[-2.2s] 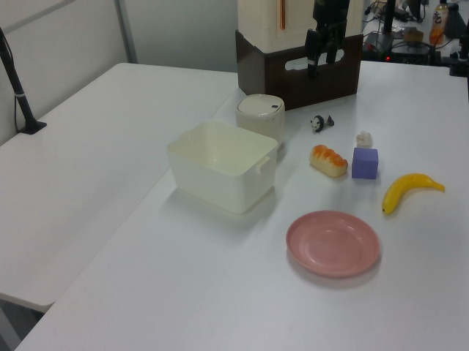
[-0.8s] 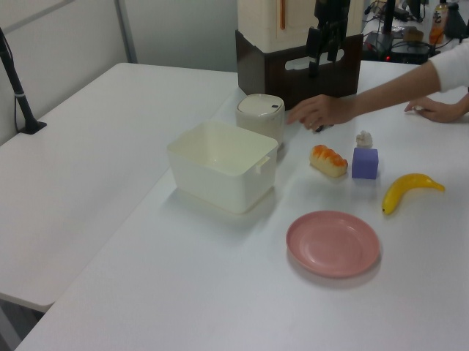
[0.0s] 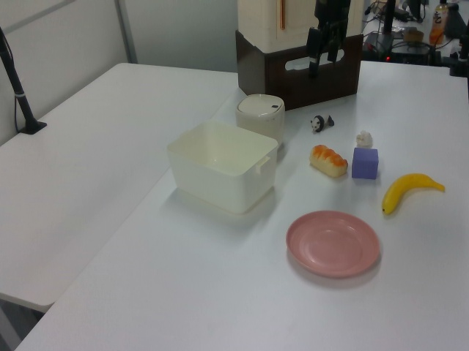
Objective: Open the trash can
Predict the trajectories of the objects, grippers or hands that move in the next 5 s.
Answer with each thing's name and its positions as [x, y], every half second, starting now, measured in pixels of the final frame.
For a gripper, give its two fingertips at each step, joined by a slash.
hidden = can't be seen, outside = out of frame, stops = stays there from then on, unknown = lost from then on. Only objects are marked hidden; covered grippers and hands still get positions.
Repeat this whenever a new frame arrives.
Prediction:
gripper: [330, 61]/[313, 71] [331, 60]/[313, 70] [331, 60]/[314, 70] [330, 63]/[313, 72] [328, 68]/[313, 77] [321, 77]/[312, 82] [309, 81]/[309, 81] [292, 78]/[292, 78] [278, 80]/[278, 81] [276, 95]/[276, 95] [271, 101]/[271, 101]

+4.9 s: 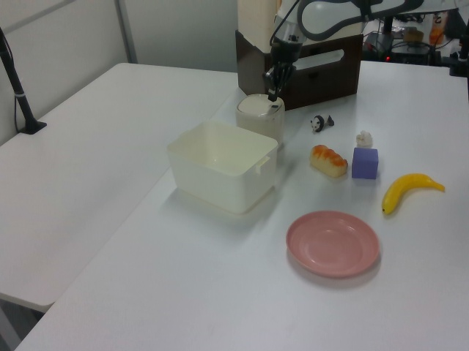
gripper: [272, 99]/[272, 99] [269, 105]/[269, 105] [270, 105]/[269, 105] [266, 94]/[266, 94] [266, 93]/[266, 93] [268, 100]/[268, 100] [271, 105]/[270, 105] [268, 98]/[268, 98] [270, 71]/[270, 71] [291, 61]/[290, 62] [311, 57]/[296, 65]

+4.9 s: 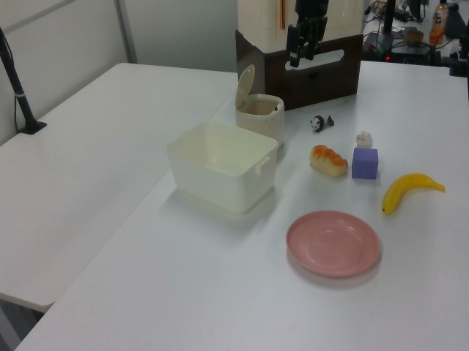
gripper: [308, 59]/[295, 66] [324, 63]/[310, 73] [342, 89]/[331, 104] [335, 101]/[323, 115] [339, 104]/[326, 119] [353, 111]/[341, 126] [355, 108]/[343, 123] [349, 76]/[335, 89] [348, 71]/[334, 84] [329, 57]/[314, 66] [333, 52]/[317, 60]

